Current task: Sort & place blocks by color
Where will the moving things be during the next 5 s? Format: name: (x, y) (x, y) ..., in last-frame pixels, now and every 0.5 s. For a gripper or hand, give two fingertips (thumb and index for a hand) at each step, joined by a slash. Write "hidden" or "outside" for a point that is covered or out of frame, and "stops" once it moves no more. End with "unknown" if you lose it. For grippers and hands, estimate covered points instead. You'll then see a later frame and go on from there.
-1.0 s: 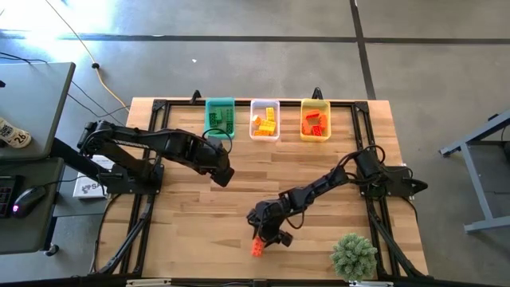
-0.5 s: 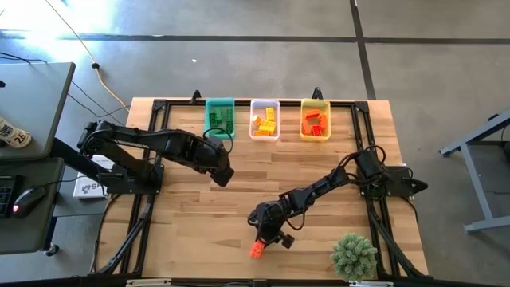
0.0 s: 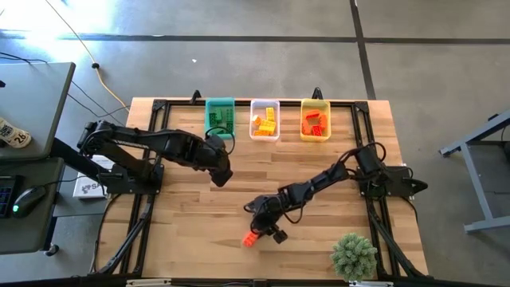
red toy block: (250, 238) (245, 200) (245, 169) (282, 117) hidden hidden (317, 121) (317, 121) (317, 121) hidden (317, 121)
robot's left gripper: (215, 159)/(222, 167) (217, 154)/(222, 163) (217, 142)/(221, 152) (215, 132)/(218, 142) (214, 128)/(218, 138) (216, 135)/(220, 145) (225, 151)/(228, 160) (215, 156)/(217, 164) (209, 159)/(210, 167) (205, 161)/(204, 169) (203, 158)/(202, 166)
robot's right gripper: (258, 236)/(254, 231) (253, 200)/(252, 194) (250, 175)/(252, 169) (282, 127)/(288, 124) (306, 120)/(312, 119) (311, 120)/(317, 118) (310, 117)/(320, 113) (297, 108)/(307, 104) (290, 114)/(298, 109) (292, 115)/(300, 110) (336, 104)/(343, 96)

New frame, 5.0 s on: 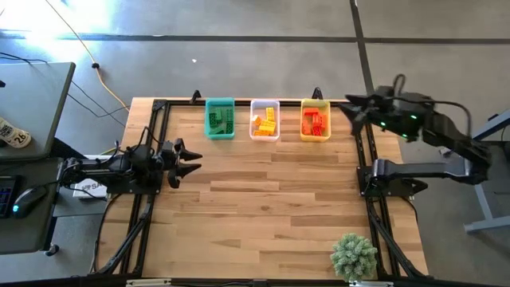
human hand: outside outside outside outside outside outside (0, 230)/(6, 226) (8, 213)/(21, 204) (13, 203)/(29, 191) (13, 205)/(25, 193) (11, 209)/(23, 194)
robot's right gripper: (336, 104)/(343, 96) (338, 127)/(341, 118) (319, 156)/(320, 147) (316, 160)/(317, 151) stops

